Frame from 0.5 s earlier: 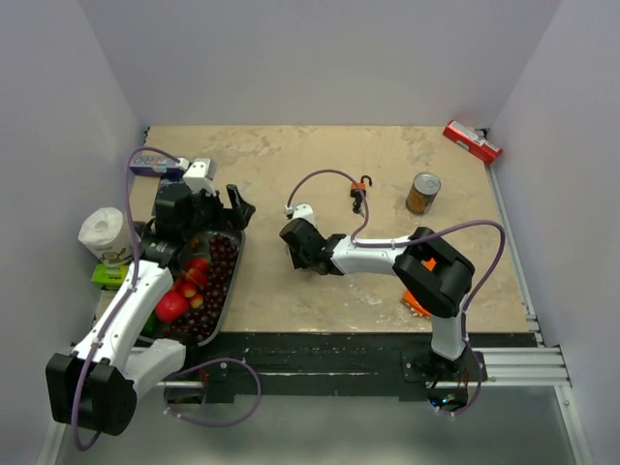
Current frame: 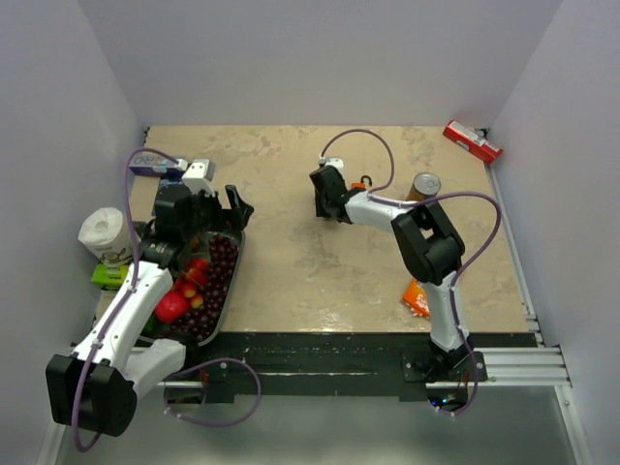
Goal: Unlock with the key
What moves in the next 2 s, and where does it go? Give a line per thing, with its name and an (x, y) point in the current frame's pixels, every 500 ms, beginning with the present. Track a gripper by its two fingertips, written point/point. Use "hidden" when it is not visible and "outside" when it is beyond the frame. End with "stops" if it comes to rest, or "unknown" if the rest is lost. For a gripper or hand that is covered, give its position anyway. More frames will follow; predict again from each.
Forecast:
robot's left gripper: (221, 206)/(251, 208) (221, 207)/(252, 208) (215, 205)/(247, 206) (187, 196)/(223, 196) (173, 197)/(211, 196)
robot's right gripper: (324, 209)/(333, 208) (326, 190)/(335, 189) (310, 194)/(335, 189) (344, 170)/(372, 168) (393, 189)/(425, 190)

